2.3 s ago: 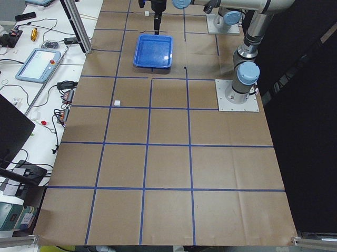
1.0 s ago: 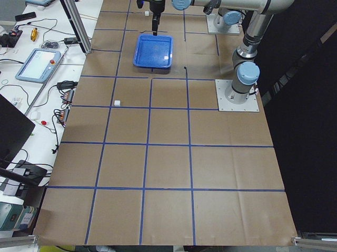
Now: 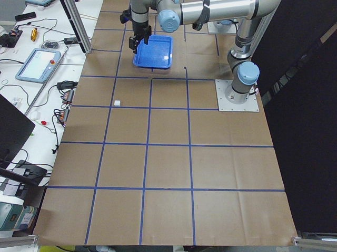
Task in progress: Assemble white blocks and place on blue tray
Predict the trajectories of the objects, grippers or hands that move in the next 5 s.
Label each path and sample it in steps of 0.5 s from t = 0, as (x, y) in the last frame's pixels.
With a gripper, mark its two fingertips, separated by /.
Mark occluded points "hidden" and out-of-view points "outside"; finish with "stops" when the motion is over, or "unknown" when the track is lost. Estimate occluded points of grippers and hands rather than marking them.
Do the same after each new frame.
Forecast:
white block: (117, 103) (117, 103) (117, 103) (117, 103) (117, 103) (117, 103) (118, 102) (118, 101) (121, 83) hidden hidden
left gripper: (135, 53)/(146, 44) (126, 72)/(140, 67) (116, 91)/(133, 89) (115, 96)/(131, 95) (113, 102)/(129, 101) (112, 105)/(127, 104) (113, 104)/(125, 104) (115, 103)/(123, 103) (118, 85)/(125, 85) (130, 66)/(136, 67) (144, 51)/(150, 52)

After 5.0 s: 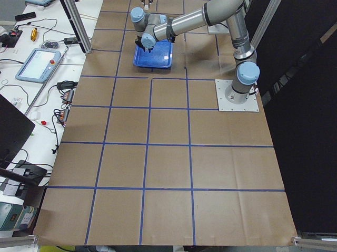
white block: (146, 7) (151, 9) (155, 10) (159, 12) hidden hidden (158, 40) (157, 43) (157, 47) stops
left gripper: (144, 51)/(150, 52) (146, 51)/(154, 52) (147, 51)/(157, 52) (148, 50)/(161, 51) (153, 40)/(168, 40) (158, 33)/(173, 31) (160, 33)/(171, 29) (161, 32)/(168, 27) (161, 31)/(164, 26) (160, 31)/(162, 26) (160, 32)/(161, 27)
right gripper: (144, 7)/(149, 7) (148, 9)/(153, 9) (152, 10)/(157, 10) (156, 11)/(162, 11) (158, 17)/(163, 17) (157, 26)/(162, 26) (156, 37)/(161, 37) (155, 43)/(160, 43) (154, 46)/(160, 47) stops

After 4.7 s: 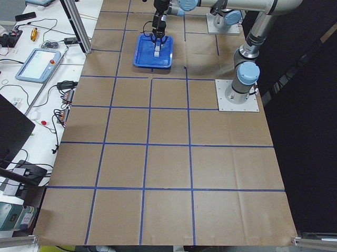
left gripper: (159, 31)/(161, 26) (161, 32)/(162, 27) (162, 33)/(163, 29) (163, 34)/(164, 30) stops

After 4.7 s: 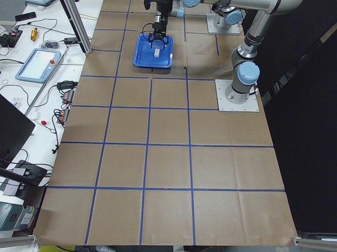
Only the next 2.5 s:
right gripper: (151, 48)/(164, 49) (150, 40)/(163, 41) (149, 32)/(162, 33) outside outside outside

